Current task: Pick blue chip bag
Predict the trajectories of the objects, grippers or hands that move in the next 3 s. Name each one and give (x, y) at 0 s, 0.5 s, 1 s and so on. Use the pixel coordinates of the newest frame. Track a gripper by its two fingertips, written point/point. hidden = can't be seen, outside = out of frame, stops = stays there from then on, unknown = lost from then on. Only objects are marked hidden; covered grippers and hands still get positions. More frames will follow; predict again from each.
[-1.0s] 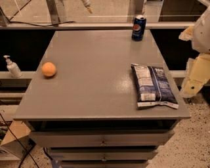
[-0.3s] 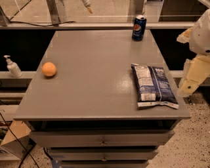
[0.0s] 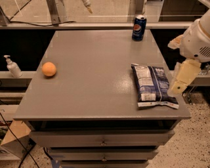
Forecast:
blue chip bag: (154, 86) (154, 86) (154, 86) (153, 85) (152, 84) (151, 72) (149, 55)
robot gripper with yellow fingers: (171, 94)/(169, 46) (158, 99)/(156, 57) (151, 102)/(148, 65) (148, 96)/(146, 67) (146, 90)/(144, 70) (146, 78)/(145, 57) (146, 63)/(143, 39)

